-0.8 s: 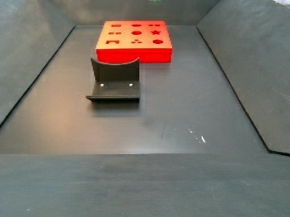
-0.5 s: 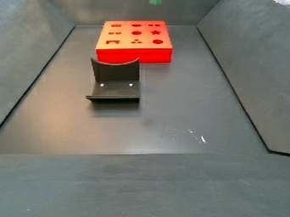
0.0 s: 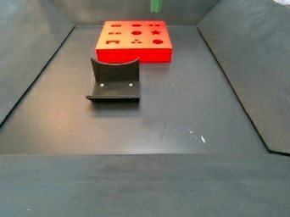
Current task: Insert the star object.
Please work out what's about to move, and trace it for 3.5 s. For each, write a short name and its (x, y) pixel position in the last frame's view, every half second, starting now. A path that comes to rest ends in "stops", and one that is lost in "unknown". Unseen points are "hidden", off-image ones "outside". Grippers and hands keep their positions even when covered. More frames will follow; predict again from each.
green star peg: (156, 6) (157, 9) (157, 12) (157, 14) stops

